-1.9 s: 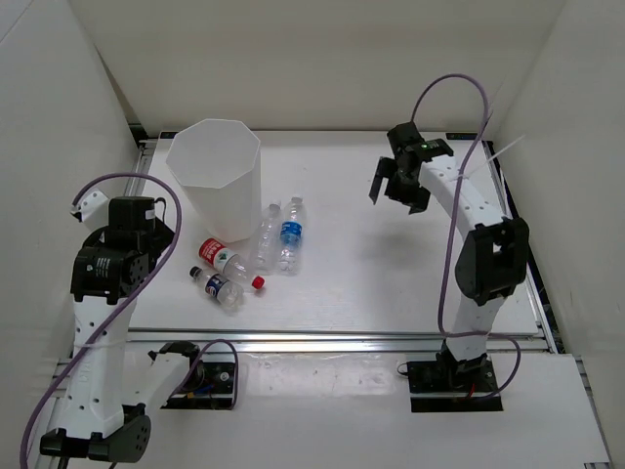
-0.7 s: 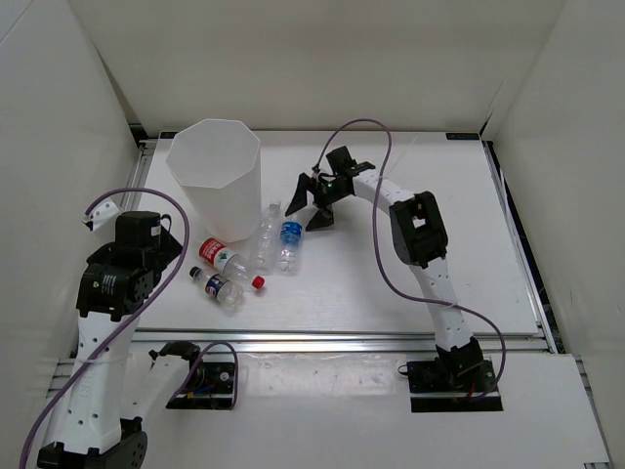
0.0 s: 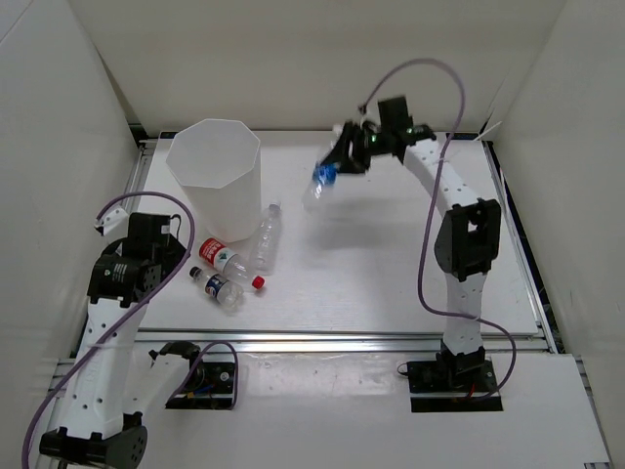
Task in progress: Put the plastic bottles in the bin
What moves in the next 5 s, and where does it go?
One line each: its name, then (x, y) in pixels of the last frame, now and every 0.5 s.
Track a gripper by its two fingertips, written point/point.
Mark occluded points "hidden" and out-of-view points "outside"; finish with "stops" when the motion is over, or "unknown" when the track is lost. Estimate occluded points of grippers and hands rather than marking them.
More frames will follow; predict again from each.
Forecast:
blue-label plastic bottle: (324, 172) (253, 155) (217, 164) (217, 180) (228, 178) (233, 178) (231, 184) (231, 183) hidden hidden hidden
clear unlabelled plastic bottle: (267, 238) (267, 238) (267, 238) (266, 238) (264, 239) (280, 243) (308, 205) (230, 133) (228, 164) (232, 188) (232, 188)
robot's left gripper: (142, 282)/(174, 254) (149, 274)/(185, 253) (152, 268)/(186, 245) (155, 286)/(185, 259) (158, 284)/(188, 258) (149, 285)/(179, 258) (156, 297)/(182, 268) (176, 295)/(203, 268) (188, 287)/(213, 260) (192, 307)/(212, 279) (195, 302)/(209, 281)
robot's right gripper: (320, 164)/(330, 172) (238, 99)/(249, 100) (294, 81)/(321, 86) (302, 219)/(325, 232) (267, 227)/(285, 240) (263, 233)/(273, 242) (312, 185)/(322, 193) (222, 102)/(239, 100) (283, 78)/(321, 69) (304, 114)/(344, 102) (307, 136)/(344, 120)

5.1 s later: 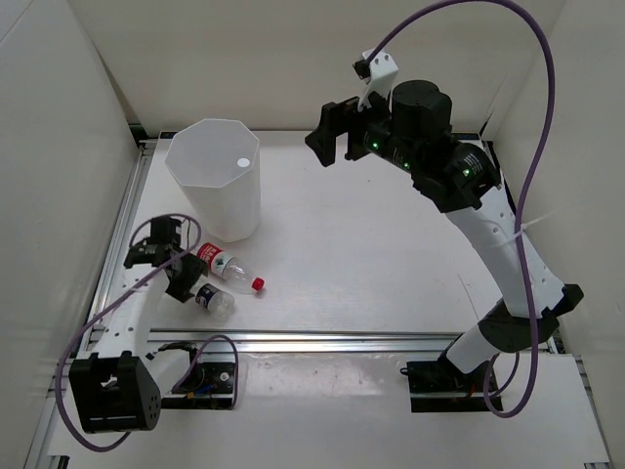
small dark-label bottle with black cap: (209, 296) (208, 296) (206, 299) (177, 251) (181, 159) (217, 158) (223, 172) (226, 177) stops
robot's left gripper: (191, 294)/(204, 274) (176, 281)/(196, 250) (194, 310)/(213, 283) (186, 287)/(197, 269) (132, 145)/(148, 124) (147, 175)/(178, 145) (198, 296)/(212, 266) (210, 296)/(220, 268) (215, 294)/(222, 267) (218, 285)/(226, 259) (222, 270)/(228, 257)
robot's right gripper: (307, 138)/(344, 122) (308, 144)/(344, 128) (310, 148)/(347, 132) (318, 155)/(355, 138) (313, 158)/(349, 142) (323, 158)/(360, 144) (325, 158)/(360, 147) (325, 163)/(360, 153) (340, 172)/(376, 160) (347, 178)/(384, 165) (347, 178)/(384, 165)

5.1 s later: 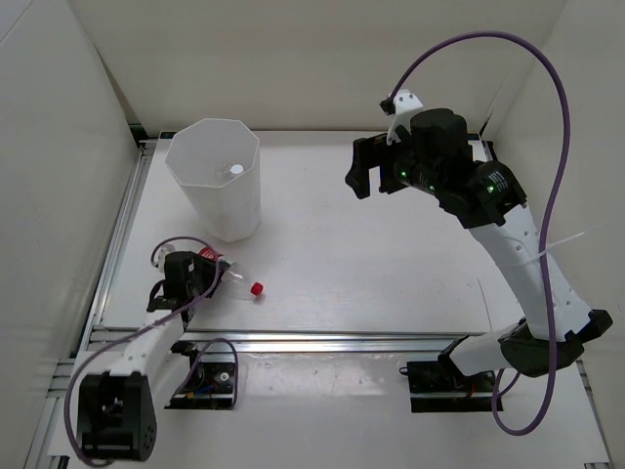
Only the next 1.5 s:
red-label bottle with red cap: (228, 272) (169, 208) (169, 134) (212, 182)
robot's left gripper: (220, 276)/(227, 263) (139, 207)/(148, 191) (156, 136)/(176, 124) (98, 205)/(135, 181)
robot's right gripper: (347, 178)/(384, 165) (340, 182)/(376, 169) (332, 182)/(367, 169) (357, 173)/(396, 166)

